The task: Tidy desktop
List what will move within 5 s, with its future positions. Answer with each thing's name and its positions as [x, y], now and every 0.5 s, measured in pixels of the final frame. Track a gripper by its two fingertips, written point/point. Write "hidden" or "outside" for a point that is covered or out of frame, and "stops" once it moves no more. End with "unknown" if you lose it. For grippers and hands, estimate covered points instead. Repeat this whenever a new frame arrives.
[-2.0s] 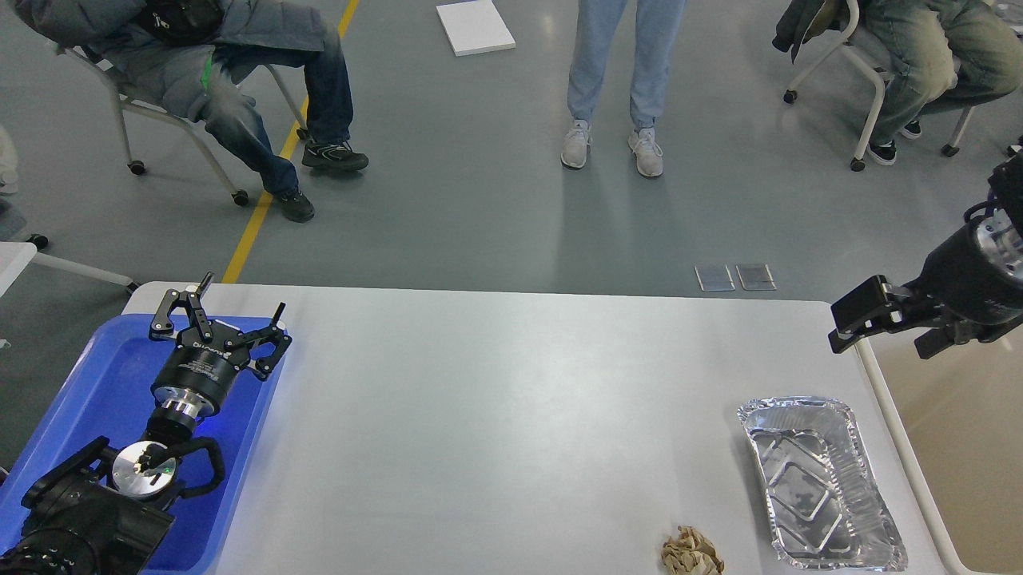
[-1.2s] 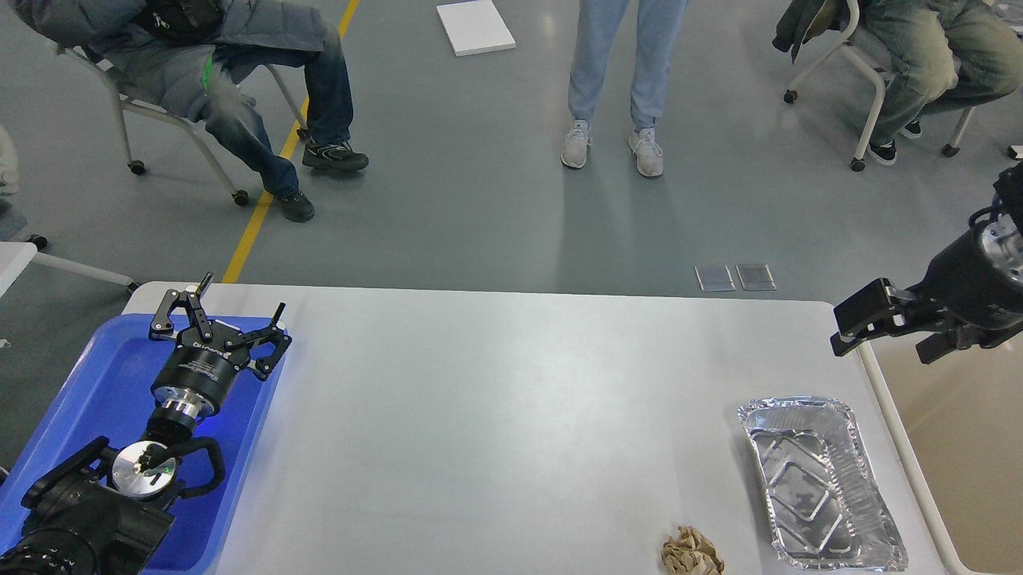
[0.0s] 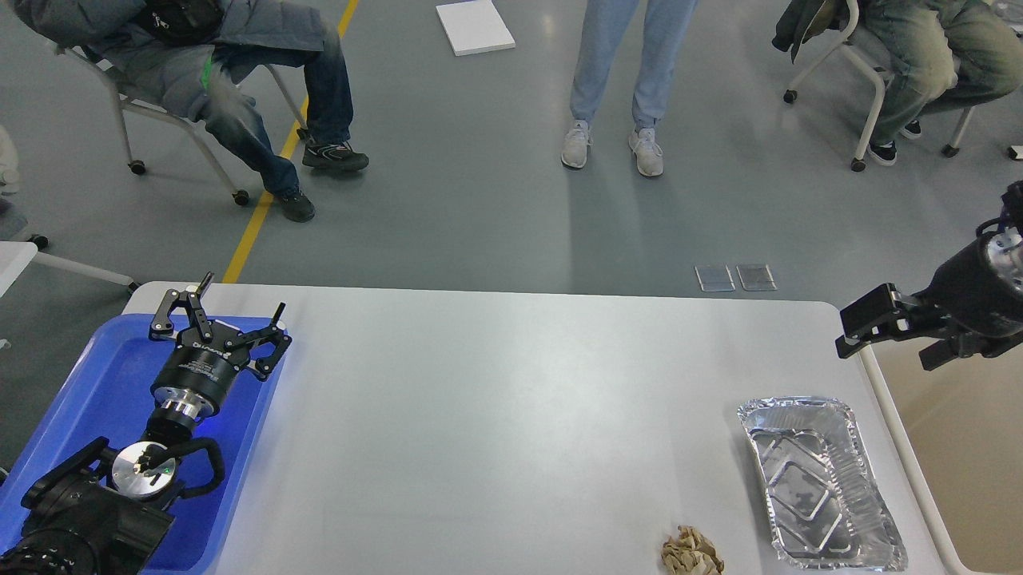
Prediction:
aluminum foil tray: [818, 484] [818, 484] [818, 484] [818, 484] [818, 484] [818, 484] [816, 484] [814, 483] [812, 482] [818, 453] [822, 409]
robot's right gripper: [829, 334]/[903, 348] [843, 381]/[915, 394] [833, 398]/[898, 420] [842, 374]/[891, 417] [869, 411]/[928, 443] [805, 457]/[864, 463] [800, 469]/[856, 465] [826, 479]/[826, 479] [832, 480]/[832, 480] [837, 451]/[837, 451] [843, 406]/[843, 406]

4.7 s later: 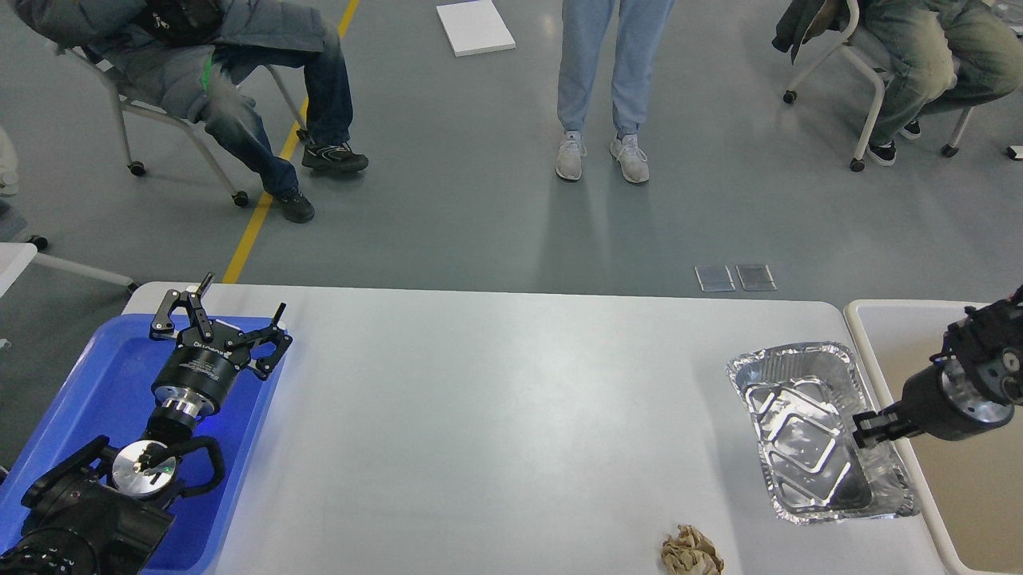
aluminum foil tray: [820, 433] [825, 385] [819, 331] [848, 281] [944, 248] [1012, 262] [1018, 333] [1009, 385] [988, 428] [977, 452] hidden
robot's right gripper: [842, 431]/[842, 431] [849, 376]/[849, 376] [836, 315]/[836, 315] [834, 285]/[834, 285] [958, 261]/[958, 261] outside outside outside outside outside outside

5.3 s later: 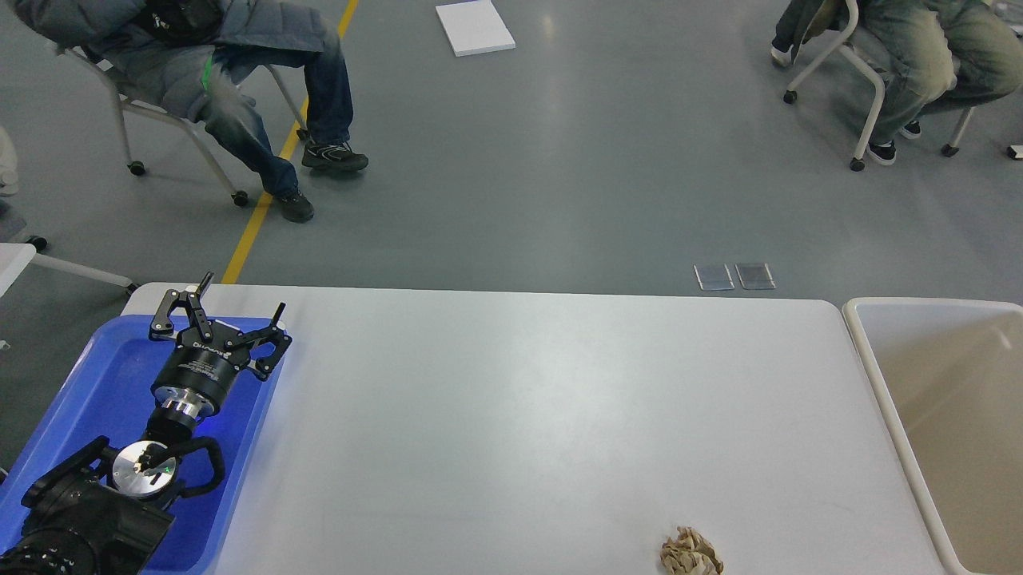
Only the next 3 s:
robot's right gripper: outside outside [853, 189]/[927, 201] [801, 265]/[872, 273] [768, 320]/[837, 337] [758, 327]/[825, 346] unknown

